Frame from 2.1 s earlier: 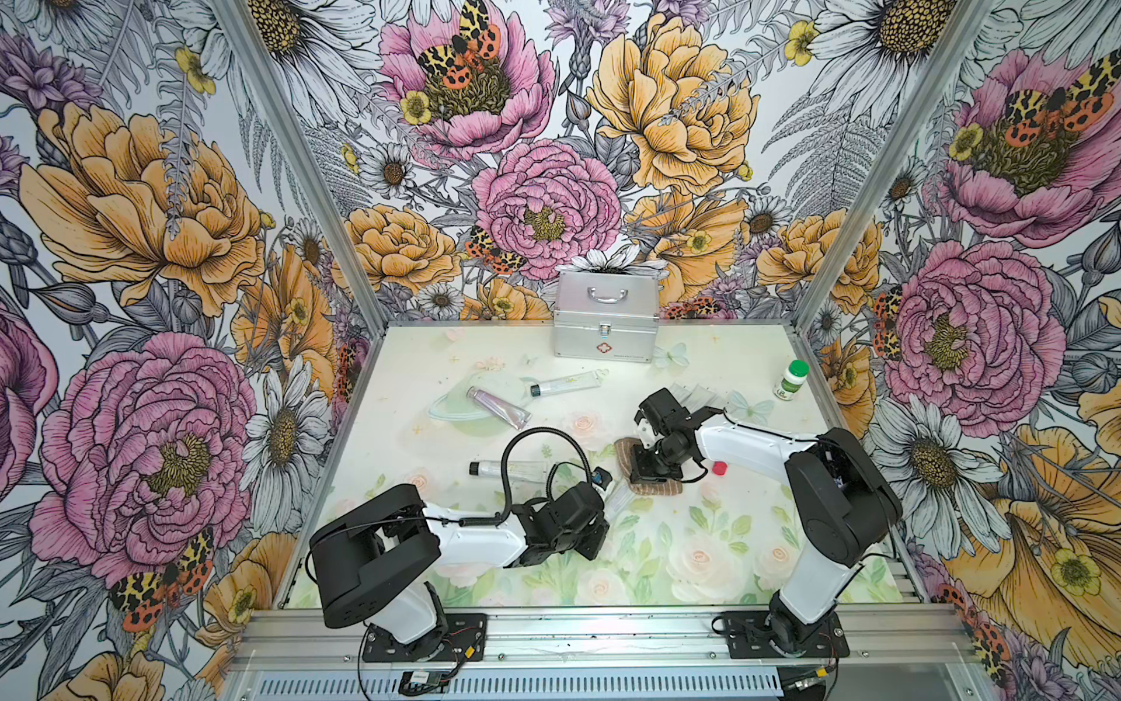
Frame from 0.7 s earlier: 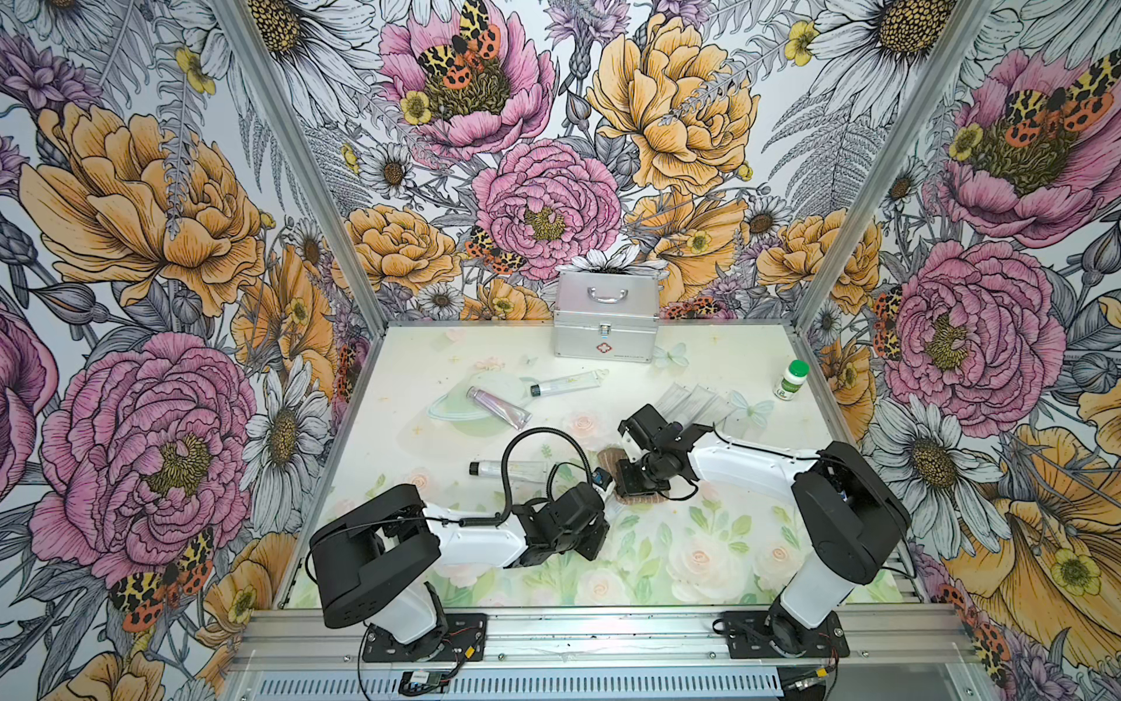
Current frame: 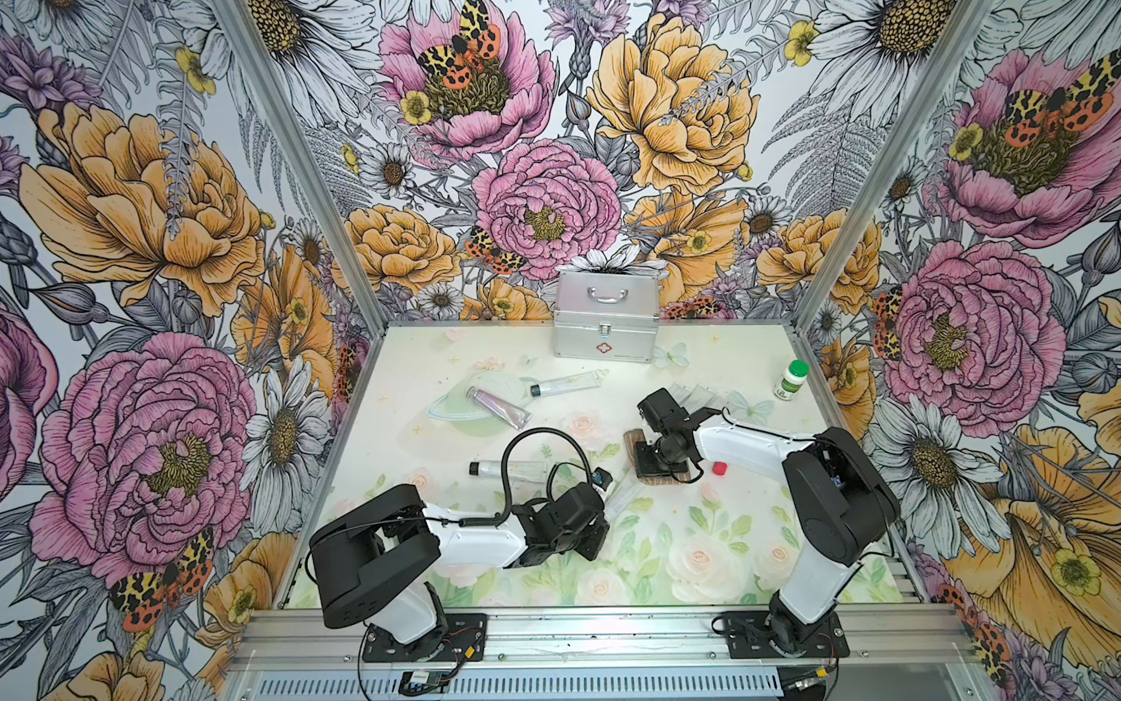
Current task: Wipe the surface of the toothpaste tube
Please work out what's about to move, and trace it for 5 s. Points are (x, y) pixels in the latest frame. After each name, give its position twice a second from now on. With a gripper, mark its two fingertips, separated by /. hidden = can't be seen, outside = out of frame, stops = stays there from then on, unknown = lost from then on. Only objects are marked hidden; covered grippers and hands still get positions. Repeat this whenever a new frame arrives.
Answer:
brown striped cloth: (653, 457) (631, 477) (640, 460) (628, 472) (635, 468) (639, 465) (634, 475) (655, 463) (662, 477) (668, 491) (674, 505)
white tube with purple cap: (613, 501) (613, 501) (613, 501) (613, 501) (613, 501) (613, 501) (613, 501) (613, 501) (611, 483) (608, 465) (606, 447)
left gripper: (592, 520)/(604, 528) (592, 520)/(604, 528) (592, 520)/(604, 528) (592, 520)/(604, 528) (592, 520)/(604, 528) (592, 520)/(604, 528) (592, 520)/(604, 528) (592, 520)/(604, 528) (590, 502)/(602, 509) (587, 483)/(600, 490) (585, 464)/(597, 471)
right gripper: (639, 461)/(643, 470) (621, 481)/(624, 489) (629, 460)/(633, 469) (622, 477)/(626, 486) (628, 473)/(631, 482) (631, 471)/(634, 480) (627, 482)/(630, 490) (643, 468)/(646, 477) (650, 481)/(654, 490) (658, 494)/(662, 502) (666, 506)/(669, 515)

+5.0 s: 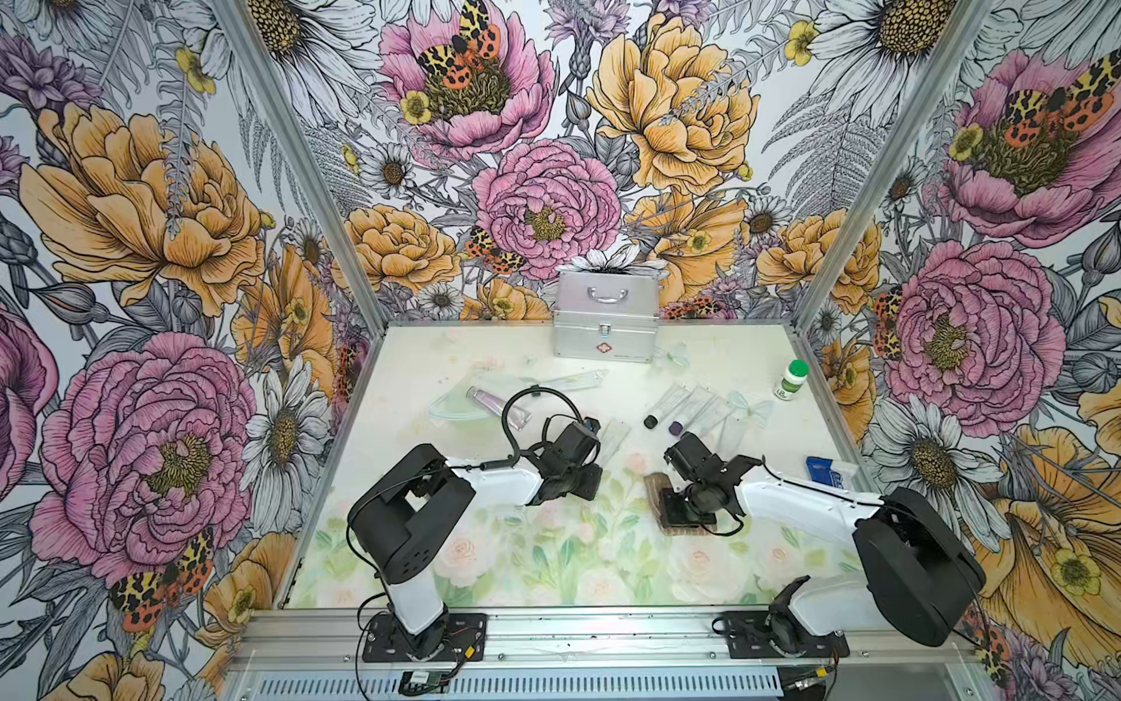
white tube with purple cap: (606, 447) (627, 416) (642, 404) stops
left gripper: (585, 464)/(597, 471) (608, 431)/(620, 438) (622, 417)/(637, 426) (598, 429)/(609, 443) (555, 451)/(559, 472) (538, 462)/(537, 486) (551, 461)/(550, 485) (552, 458)/(550, 481) (534, 450)/(534, 474) (518, 452)/(519, 474) (509, 464)/(519, 476)

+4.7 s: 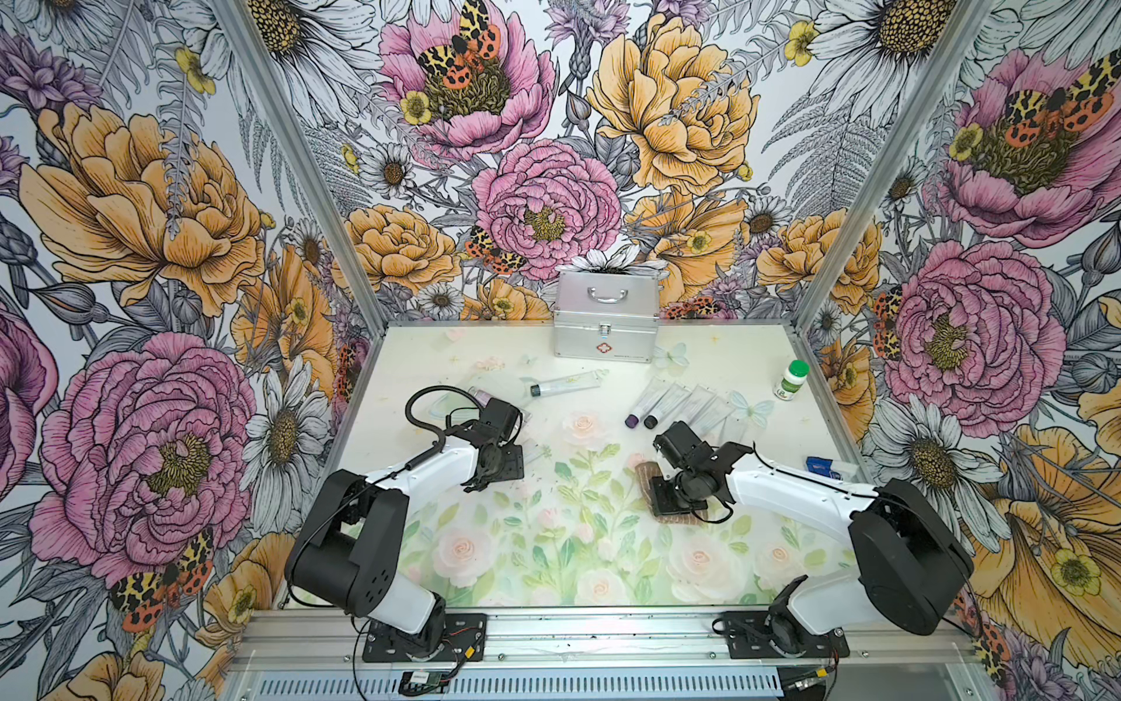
brown striped cloth: (666, 492) (666, 484) (664, 477) (673, 475) (673, 475) (673, 475) (672, 475) (671, 473) (669, 473) (642, 475) (630, 480)
white tube with black cap: (511, 470) (513, 466) (548, 470) (583, 485) (589, 489) (589, 489) (590, 489) (591, 489) (595, 493) (608, 504) (611, 506)
left gripper: (513, 454)/(515, 475) (506, 473)/(522, 477) (538, 477)/(552, 482) (573, 494)/(587, 501) (564, 503)/(582, 513) (571, 517)/(590, 527) (571, 512)/(587, 520) (571, 512)/(585, 519) (576, 514)/(588, 521) (593, 527)/(605, 534) (598, 528)/(610, 535)
right gripper: (655, 494)/(659, 503) (657, 482)/(660, 491) (655, 475)/(659, 484) (664, 471)/(667, 480) (664, 471)/(667, 480) (664, 471)/(667, 480) (664, 471)/(667, 480) (662, 470)/(666, 478) (660, 470)/(664, 479) (633, 471)/(636, 480) (623, 477)/(626, 486)

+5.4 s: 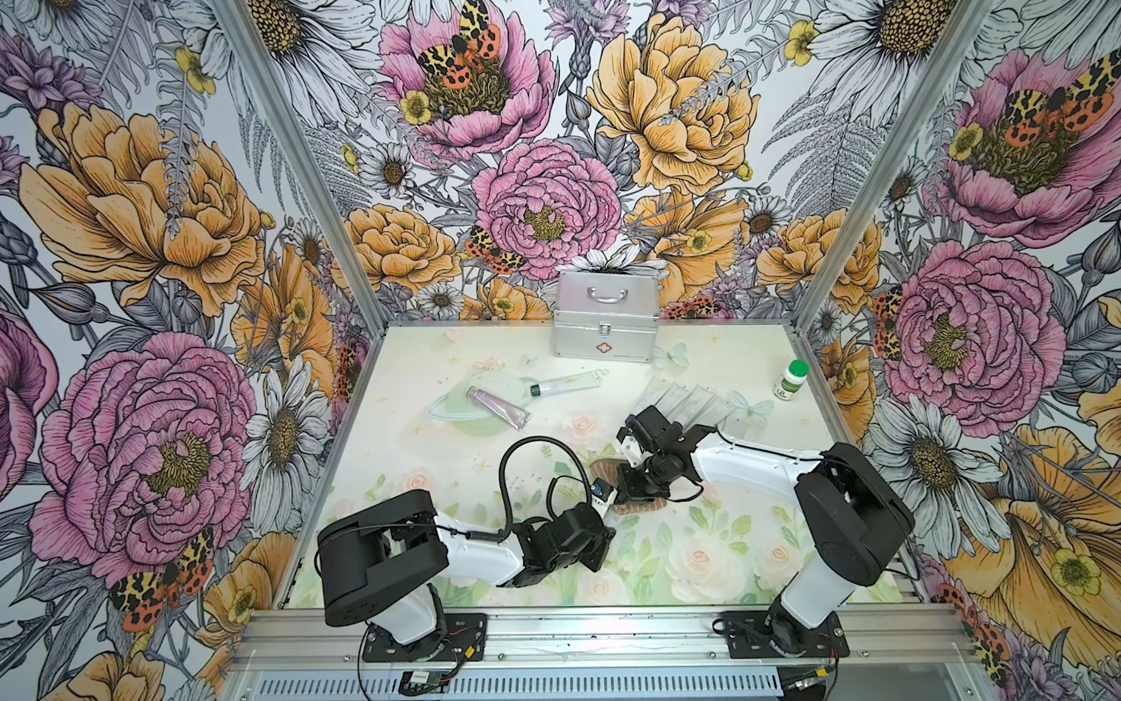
brown striped cloth: (627, 485) (632, 470) (634, 472) (640, 474) (644, 473) (636, 481) (640, 477) (643, 471) (635, 476) (647, 467) (643, 483)

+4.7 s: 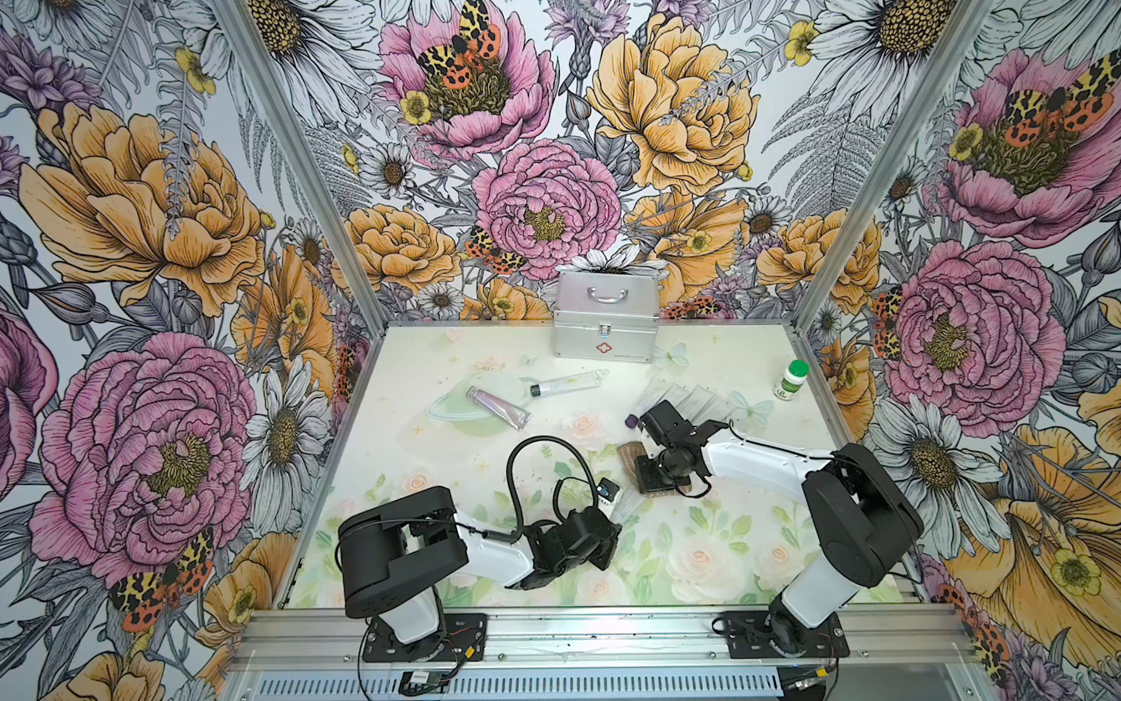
brown striped cloth: (648, 468) (639, 492) (643, 485) (646, 476) (637, 478) (642, 468) (627, 471) (647, 465) (645, 473) (651, 478) (659, 476)

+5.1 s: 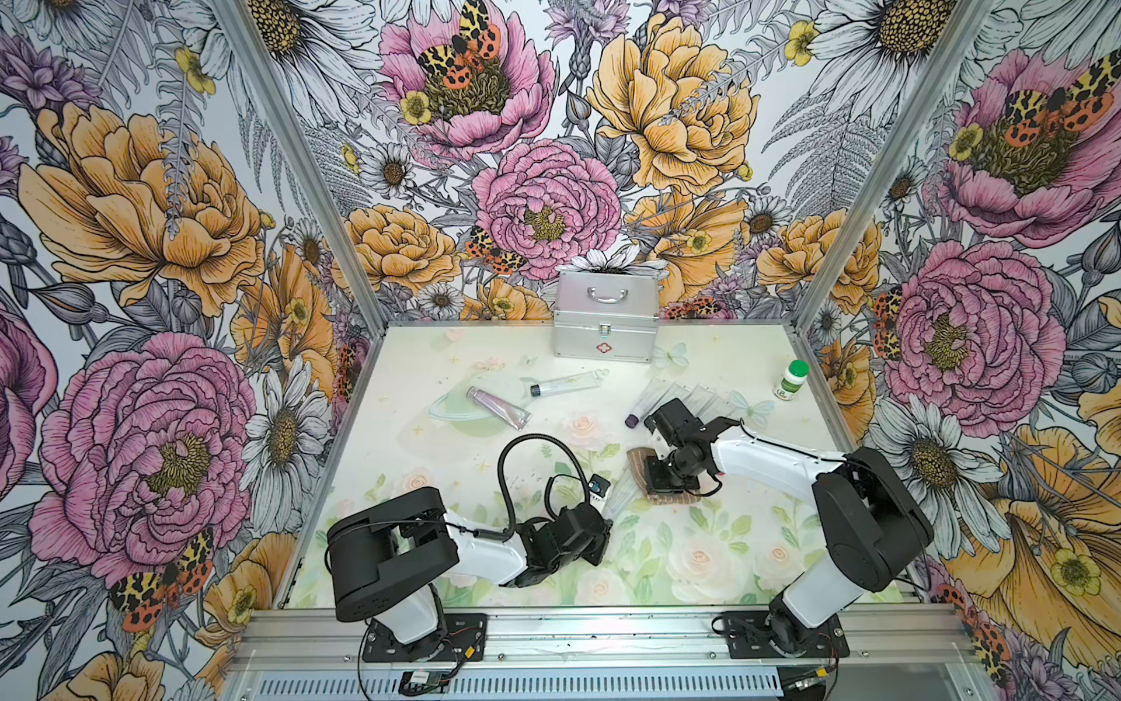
brown striped cloth: (660, 475) (638, 475) (659, 459) (639, 464) (630, 476) (646, 488) (662, 501) stops
white tube with black cap: (613, 501) (613, 501) (613, 501) (613, 501) (610, 497) (598, 482) (586, 467) (601, 431) (616, 406) stops
left gripper: (595, 519)/(608, 526) (595, 519)/(608, 526) (595, 519)/(608, 526) (595, 519)/(608, 526) (593, 515)/(606, 522) (584, 501)/(597, 507) (575, 487)/(588, 492) (589, 445)/(601, 450) (601, 417)/(614, 423) (604, 412)/(622, 419) (573, 395)/(584, 408)
right gripper: (652, 473)/(655, 482) (627, 473)/(631, 482) (645, 456)/(648, 464) (630, 463)/(633, 472) (623, 478)/(626, 487) (639, 490)/(642, 499) (655, 502)/(659, 511) (663, 506)/(666, 515) stops

